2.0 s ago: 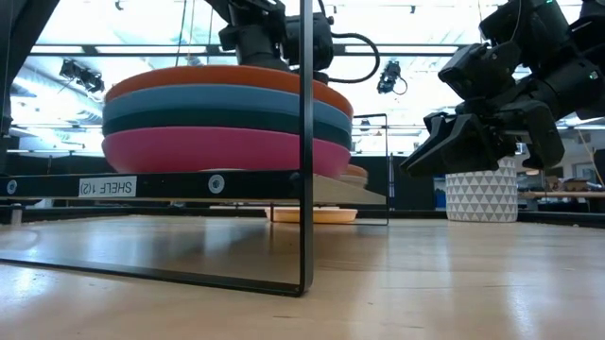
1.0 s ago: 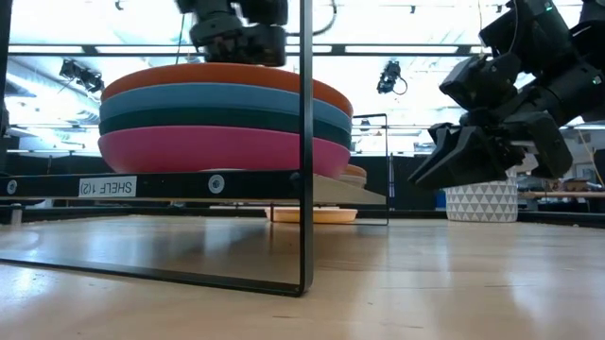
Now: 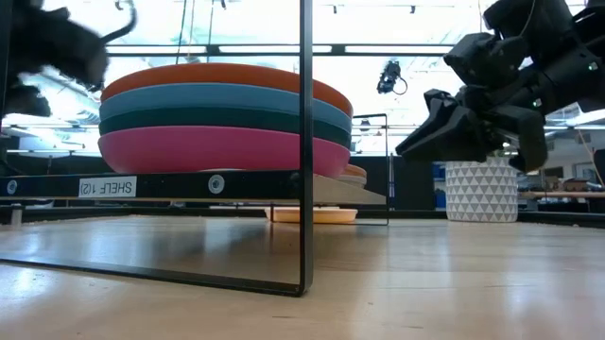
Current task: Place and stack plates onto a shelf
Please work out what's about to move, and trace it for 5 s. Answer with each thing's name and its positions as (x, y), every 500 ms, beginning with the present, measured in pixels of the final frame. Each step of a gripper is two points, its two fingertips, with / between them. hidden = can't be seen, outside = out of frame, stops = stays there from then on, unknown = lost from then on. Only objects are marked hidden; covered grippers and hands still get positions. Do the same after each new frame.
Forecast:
robot's left gripper: outside outside outside outside outside (188, 91)/(190, 90) (242, 157)/(243, 156) (250, 168)/(259, 160) (227, 158)/(234, 153) (240, 171)/(247, 168) (287, 203)/(294, 197)
robot's right gripper: (403, 159)/(397, 154) (396, 151)/(391, 147) (397, 150)/(391, 146) (396, 148)/(390, 143) (395, 148)/(389, 144) (394, 147)/(389, 143) (395, 148)/(389, 144) (396, 149)/(390, 146) (406, 177)/(404, 171) (416, 173)/(415, 172) (429, 179)/(428, 179)

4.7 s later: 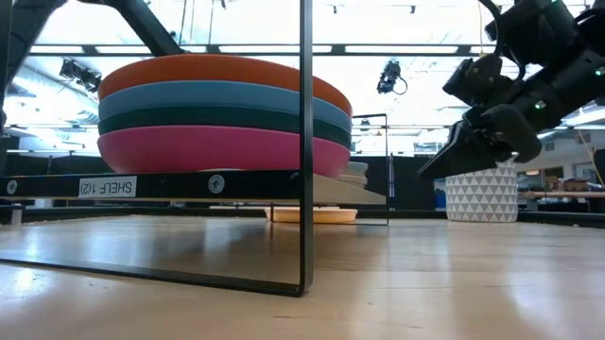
black metal and wood shelf: (180, 161) (180, 161) (180, 161) (178, 161) (173, 161) (173, 161) (173, 161) (173, 161) (174, 161) (199, 161) (214, 162)
large orange plate: (225, 88) (225, 88) (225, 88) (222, 86) (210, 80) (210, 80) (210, 80) (210, 80) (211, 80) (211, 70) (203, 59)
light blue plate: (225, 110) (225, 110) (225, 110) (222, 108) (210, 103) (210, 103) (210, 103) (210, 103) (211, 103) (211, 94) (203, 85)
dark green plate: (225, 131) (225, 131) (225, 131) (222, 130) (210, 127) (210, 127) (210, 127) (210, 127) (211, 127) (211, 120) (202, 112)
pink plate: (224, 152) (224, 152) (224, 152) (221, 151) (209, 147) (209, 147) (209, 147) (209, 147) (210, 147) (210, 143) (201, 137)
peach plate: (311, 215) (311, 215) (311, 215) (299, 215) (276, 214) (276, 214) (276, 214) (276, 214) (276, 214) (255, 211) hidden
stack of pale plates: (323, 174) (323, 174) (323, 174) (320, 174) (309, 173) (309, 173) (309, 173) (309, 173) (309, 173) hidden hidden
robot's left gripper: (258, 194)/(265, 190) (291, 200)/(303, 195) (286, 213)/(300, 208) (271, 223)/(275, 223) (241, 219)/(241, 219) (232, 182)/(232, 182) (251, 206)/(259, 202) (229, 211)/(241, 210) (227, 221)/(238, 220) (226, 216)/(227, 216) (228, 142)/(229, 142)
robot's right gripper: (420, 178)/(419, 178) (433, 178)/(431, 178) (435, 172)/(433, 172) (435, 170)/(433, 170) (435, 170)/(432, 169) (434, 168)/(431, 167) (435, 165)/(431, 164) (420, 171)/(418, 169) stops

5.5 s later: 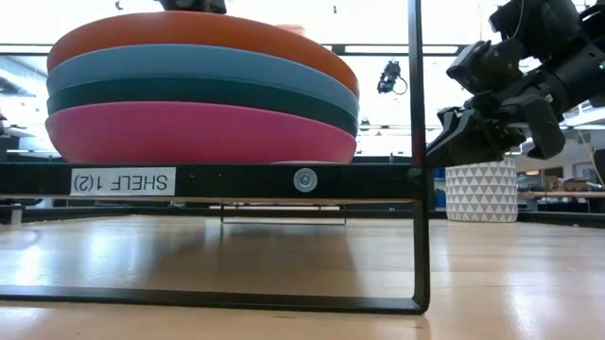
robot's left gripper: (217, 74)/(217, 74) (218, 118)/(219, 117) (228, 146)/(233, 145) (237, 126)/(242, 124) (208, 119)/(210, 116) (205, 101)/(206, 98) (194, 112)/(193, 110) (175, 104)/(174, 103) (161, 92)/(161, 91) stops
robot's right gripper: (418, 166)/(414, 165) (421, 165)/(417, 165) (430, 163)/(425, 163) (439, 162)/(435, 162) (455, 124)/(455, 124) (455, 126)/(455, 126) (446, 96)/(446, 96) (470, 52)/(469, 53) (479, 25)/(479, 26) stops

